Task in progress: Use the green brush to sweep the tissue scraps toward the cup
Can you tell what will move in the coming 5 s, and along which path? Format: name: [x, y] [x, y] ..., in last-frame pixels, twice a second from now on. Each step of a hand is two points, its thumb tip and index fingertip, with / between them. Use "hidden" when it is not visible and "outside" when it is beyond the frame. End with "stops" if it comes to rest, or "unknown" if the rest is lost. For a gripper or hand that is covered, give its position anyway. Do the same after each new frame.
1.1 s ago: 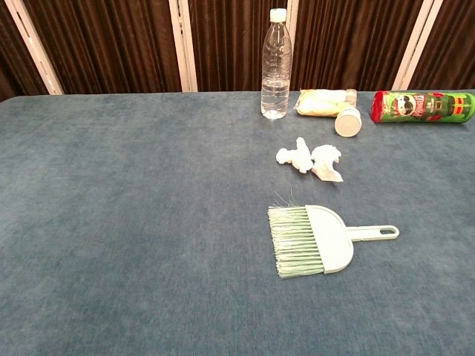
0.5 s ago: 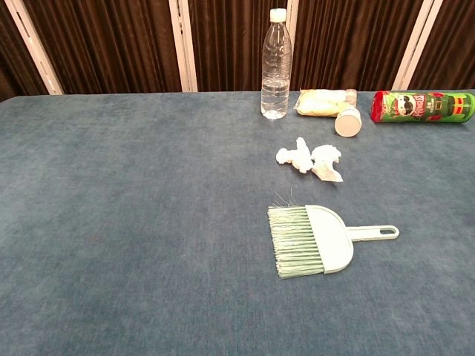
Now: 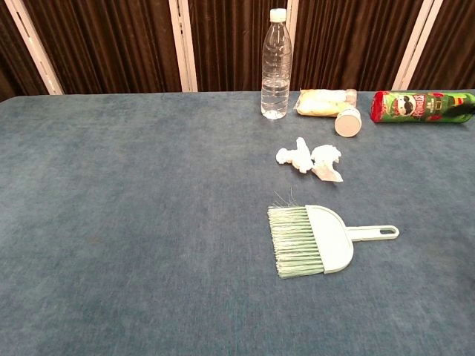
green hand brush: [321, 240] [321, 240] [321, 240] [321, 240] [324, 241] [319, 231] [308, 175] [306, 159] [328, 144] [399, 122] [378, 87]
small white tissue ball: [286, 156] [286, 156] [286, 156] [286, 156] [286, 156] [286, 156] hidden hidden [298, 146] [292, 152] [290, 154]
crumpled white tissue scrap: [302, 155] [302, 155] [302, 155] [302, 155] [302, 155] [302, 155] hidden hidden hidden [333, 143] [333, 143]
round white tissue wad: [327, 155] [327, 155] [327, 155] [327, 155] [327, 155] [327, 155] hidden [327, 155] hidden [370, 151] [369, 150]
long twisted tissue scrap: [326, 171] [326, 171] [326, 171] [326, 171] [326, 171] [326, 171] [326, 171] [326, 171] [334, 169] [360, 157] [359, 167]
five-fingered robot hand: [474, 154]/[444, 115] [402, 243]/[381, 208] [382, 248]/[367, 218] [376, 245]/[366, 221] [373, 248]/[369, 229] [370, 224]/[363, 209] [361, 165]/[356, 151] [353, 148]/[349, 135] [372, 131]/[368, 119] [446, 100]/[440, 88] [428, 64]/[422, 50]

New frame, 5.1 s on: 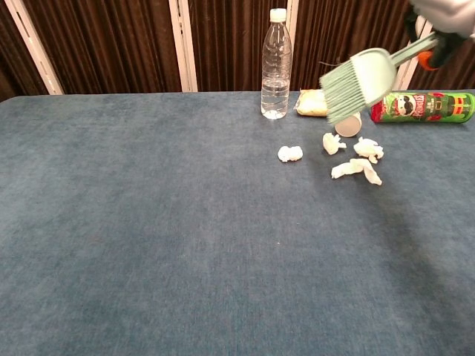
green hand brush: [369, 79] [316, 127] [322, 140] [389, 124] [396, 107] [354, 111] [339, 135] [377, 129] [416, 107] [403, 141] [384, 207]
small white tissue ball: [290, 154] hidden [302, 145] [315, 144] [323, 143] [323, 143] hidden hidden [364, 137] stops
crumpled white tissue scrap: [333, 143] [333, 143] hidden [385, 142] [390, 142] [396, 143] stops
round white tissue wad: [369, 149] [369, 149] [369, 149] [394, 150] [412, 151] stops
long twisted tissue scrap: [358, 171] [358, 171] [358, 171] [376, 167] [380, 155] [372, 146] stops
five-fingered robot hand: [419, 56]/[413, 42] [357, 104]/[352, 92] [363, 121]/[359, 111] [433, 101]/[427, 90] [442, 77]/[435, 65] [399, 82]/[393, 69] [380, 109]/[375, 98] [420, 104]/[415, 94] [464, 82]/[461, 67] [460, 125]/[455, 109] [448, 184]/[426, 159]

